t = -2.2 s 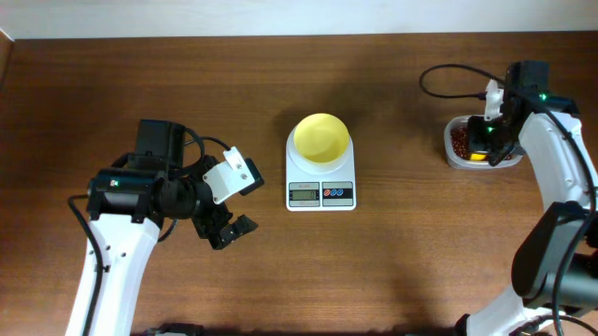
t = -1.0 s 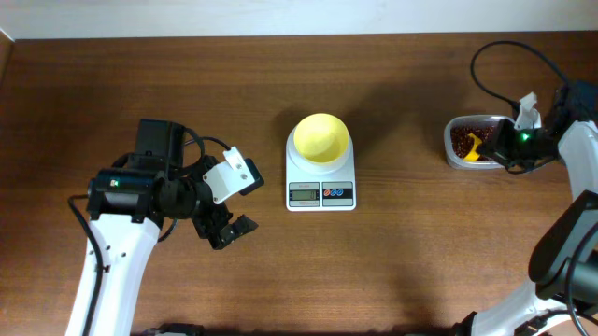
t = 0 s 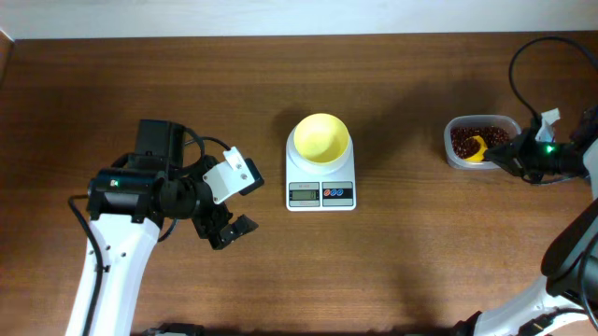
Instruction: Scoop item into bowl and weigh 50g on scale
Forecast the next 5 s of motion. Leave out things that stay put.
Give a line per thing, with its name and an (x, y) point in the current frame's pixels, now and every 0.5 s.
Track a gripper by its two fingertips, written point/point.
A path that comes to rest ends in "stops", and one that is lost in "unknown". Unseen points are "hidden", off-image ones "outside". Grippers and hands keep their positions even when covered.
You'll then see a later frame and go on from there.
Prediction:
yellow scoop: (477, 148) (484, 147) (482, 144) (479, 139) (457, 132) (406, 125) (360, 124) (344, 122) (343, 119) (334, 122) (330, 122)
robot's right gripper: (489, 155)/(489, 155) (500, 154)/(500, 154) (497, 150)/(498, 150) (497, 148)/(497, 148) (493, 137)/(493, 137) (428, 131)/(428, 131) (382, 130)/(382, 130) (361, 128)/(361, 128) (362, 125)/(362, 125) (349, 129)/(349, 129) (350, 128)/(350, 128)

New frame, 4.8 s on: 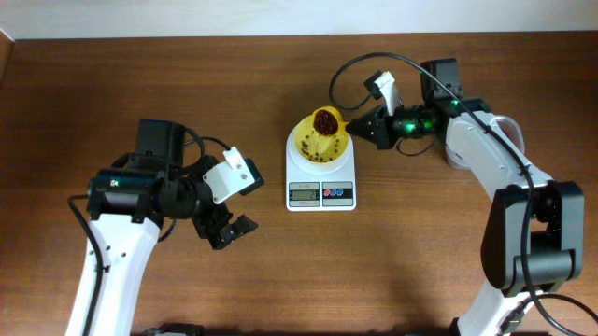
robot's right gripper: (350, 128)/(350, 128) (352, 128)/(352, 128) (352, 130)/(352, 129) (350, 132)/(350, 131) (350, 131)/(350, 131) (348, 132)/(348, 131) (342, 132)/(342, 132) stops

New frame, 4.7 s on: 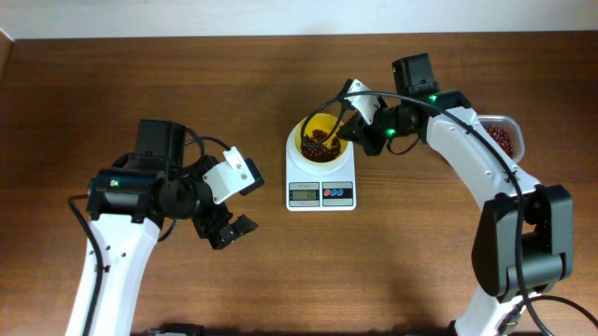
yellow scoop: (323, 131) (323, 131) (324, 126) (326, 117) (326, 113) hidden hidden (477, 141) (474, 135) (445, 124) (386, 118)
robot's right gripper: (341, 135)/(341, 135) (340, 134)/(340, 134) (341, 133)/(341, 132) (343, 127)/(343, 127) (356, 115)/(356, 115) (499, 133)/(499, 133) (465, 148)/(465, 148) (494, 146)/(494, 147) (489, 141)/(489, 141) (479, 129)/(479, 129) (406, 125)/(406, 125)

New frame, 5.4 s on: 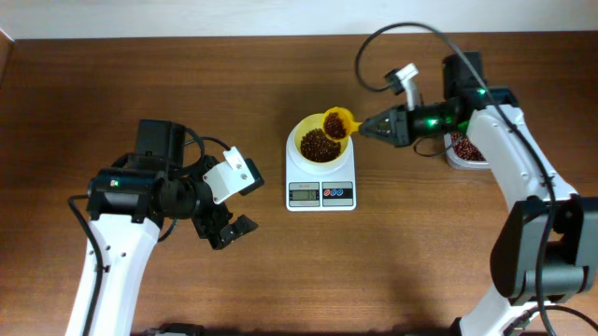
robot's right gripper: (360, 130)/(361, 130) (348, 128)/(348, 128) (349, 128)/(349, 127) (349, 128)/(349, 128) (351, 128)/(351, 128) (351, 128)/(351, 128) (351, 128)/(352, 128) (353, 123)/(353, 123) (356, 123)/(357, 123) (356, 121)/(356, 120) (351, 121)/(351, 121)

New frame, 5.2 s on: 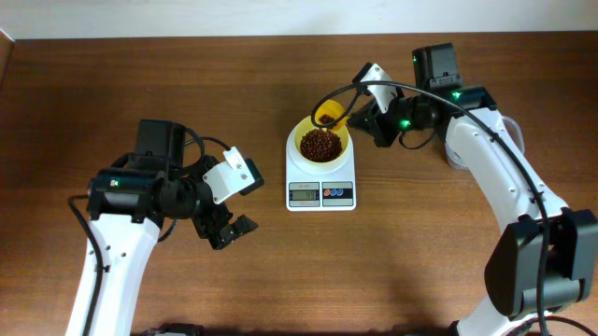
yellow scoop: (333, 116) (331, 116) (329, 117) (335, 112) (343, 99) (335, 70) (321, 54) (321, 99) (326, 117) (331, 121) (323, 131)
robot's right gripper: (350, 123)/(350, 123) (350, 123)/(350, 123) (348, 124)/(348, 124) (348, 121)/(348, 121) (358, 103)/(358, 103) (358, 70)/(358, 70) (342, 64)/(342, 64) (344, 108)/(344, 108) (348, 126)/(348, 126) (352, 126)/(352, 126) (344, 132)/(344, 132)

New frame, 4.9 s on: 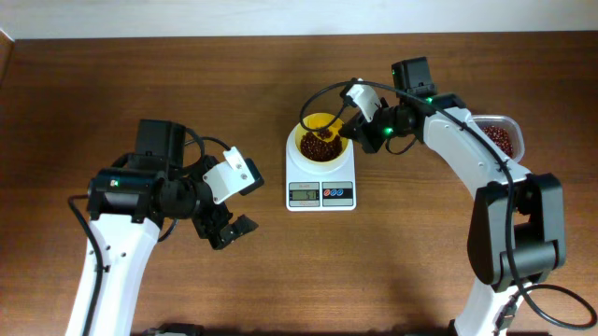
yellow scoop: (326, 129) (316, 136) (318, 134) (326, 124) (330, 120) (327, 128) (322, 132) (318, 134) (317, 140) (320, 139) (324, 136)
robot's right gripper: (344, 133)/(344, 133) (334, 141)/(334, 141) (341, 141)/(341, 141) (351, 127)/(351, 127) (355, 126)/(355, 126) (344, 134)/(344, 134) (339, 145)/(339, 145) (339, 137)/(339, 137) (333, 154)/(333, 153) (339, 146)/(339, 146) (344, 142)/(344, 142)

